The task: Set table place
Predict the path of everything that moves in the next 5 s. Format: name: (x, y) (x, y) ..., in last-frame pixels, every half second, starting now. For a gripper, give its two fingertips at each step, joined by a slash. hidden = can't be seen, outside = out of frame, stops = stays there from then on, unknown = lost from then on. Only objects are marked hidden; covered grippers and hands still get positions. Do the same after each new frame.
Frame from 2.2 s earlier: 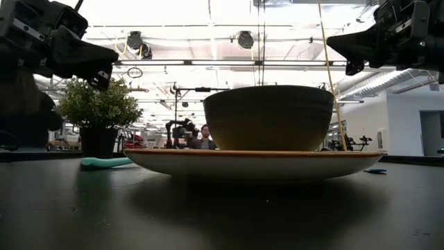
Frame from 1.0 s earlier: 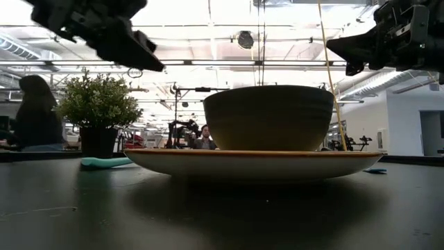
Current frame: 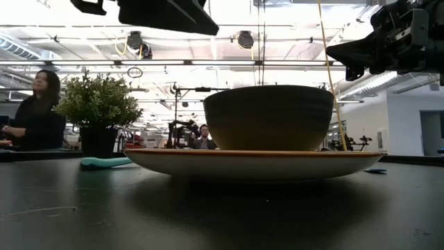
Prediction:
green ribbed bowl: (268, 119) (268, 119) (268, 119) (268, 119) (268, 119) (268, 119) (268, 119) (268, 119) (268, 119) (265, 119) (257, 121)
left gripper: (217, 31)/(207, 8) (205, 51)/(223, 42) (205, 90)/(238, 80) (210, 110)/(244, 97) (205, 111)/(239, 98) (209, 110)/(237, 99) (212, 106)/(233, 99) (213, 104)/(231, 99) (214, 102)/(230, 98) (215, 101)/(227, 98) (213, 104)/(221, 100)

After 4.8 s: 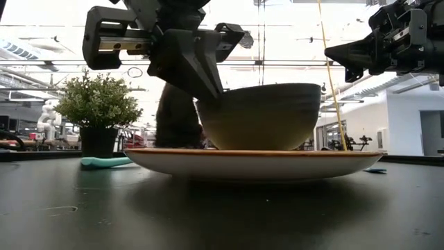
green ribbed bowl: (259, 119) (254, 124) (249, 93) (241, 92) (235, 112) (232, 114) (232, 116) stops
left gripper: (216, 101)/(223, 98) (210, 107)/(217, 103) (204, 69)/(211, 65) (196, 65)/(203, 61) (192, 90)/(198, 84) (190, 91)/(197, 86) (191, 91)/(201, 88) (192, 92)/(206, 90) (211, 44)/(219, 41) (196, 13)/(200, 9) (171, 8)/(172, 5)

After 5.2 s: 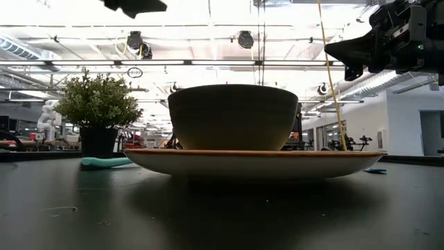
left gripper: (166, 9)/(165, 6) (142, 32)/(142, 28) (126, 44)/(126, 41) (115, 59)/(115, 55) (113, 63)/(113, 59) (112, 70)/(112, 66) (112, 70)/(112, 66) (112, 70)/(112, 67) (111, 72)/(111, 68) (111, 73)/(111, 69) (110, 78)/(110, 74)
right gripper: (325, 50)/(325, 47) (324, 50)/(325, 46) (322, 53)/(322, 50) (319, 63)/(320, 59) (312, 29)/(317, 19) (318, 39)/(316, 30) (349, 84)/(341, 78) (349, 107)/(339, 100) (323, 105)/(311, 96) (341, 127)/(325, 121) (364, 142)/(344, 138)

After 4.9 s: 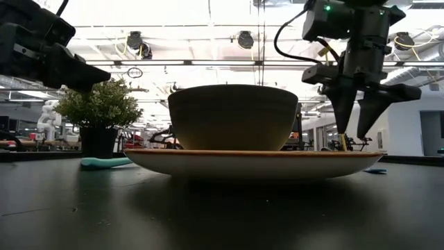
fork with blue handle: (355, 169) (355, 169) (355, 169) (355, 169) (355, 169) (361, 169) (357, 165) (347, 164) (348, 168) stops
right gripper: (361, 140)/(341, 135) (375, 153)/(352, 152) (367, 158)/(347, 156) (365, 165)/(345, 162) (367, 170)/(347, 168) (362, 171)/(352, 169) (351, 164)/(348, 162) (341, 149)/(338, 147) (334, 131)/(330, 129) (338, 133)/(334, 131) (346, 148)/(342, 147)

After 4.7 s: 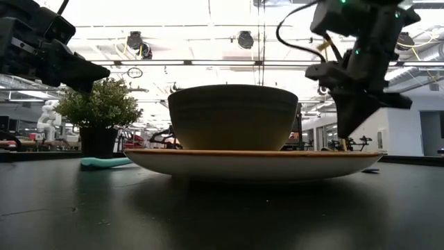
fork with blue handle: (349, 169) (349, 169) (349, 169) (349, 169) (349, 169) (349, 169) (349, 169) (350, 169) (355, 169) (358, 169) (362, 169)
right gripper: (342, 139)/(339, 137) (348, 155)/(345, 153) (344, 158)/(340, 156) (339, 153)/(332, 149) (356, 158)/(339, 155) (360, 160)/(341, 157) (358, 168)/(340, 165) (355, 171)/(342, 168) (352, 171)/(346, 169) stops

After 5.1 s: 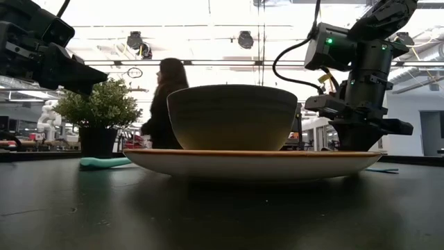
fork with blue handle: (362, 169) (356, 164) (350, 160) (334, 142) (334, 132) (329, 117) (323, 105) (323, 105) (318, 100) (308, 81) (310, 81)
right gripper: (352, 171)/(348, 169) (347, 166)/(343, 164) (342, 161)/(338, 159) (327, 143)/(324, 141) (326, 133)/(322, 131) (321, 117)/(318, 115) (317, 104)/(314, 102) (317, 104)/(314, 102) (314, 101)/(310, 98) (309, 83)/(306, 81) (312, 84)/(309, 81)

